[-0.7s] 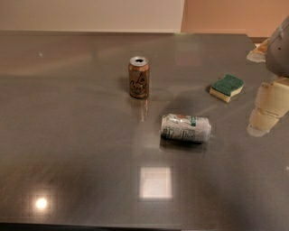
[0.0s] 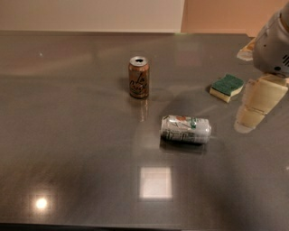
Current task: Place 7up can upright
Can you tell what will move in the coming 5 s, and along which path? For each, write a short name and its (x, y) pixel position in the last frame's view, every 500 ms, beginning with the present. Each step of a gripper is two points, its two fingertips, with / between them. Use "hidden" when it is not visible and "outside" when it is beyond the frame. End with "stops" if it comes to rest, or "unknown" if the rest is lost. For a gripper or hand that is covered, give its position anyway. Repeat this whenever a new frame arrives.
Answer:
silver 7up can: (186, 129) (186, 129) (186, 129) (186, 129) (186, 129) (186, 129) (186, 130) (185, 132) (185, 134) (188, 133) (197, 130)
robot gripper: (242, 129)/(241, 56) (214, 130)/(218, 62) (186, 132)/(195, 67) (167, 135)/(179, 74) (167, 143)/(179, 82) (169, 151)/(179, 91) (183, 162)/(191, 103) (196, 165)/(201, 117) (197, 157)/(201, 125) (200, 154)/(204, 124) (208, 153)/(212, 115)

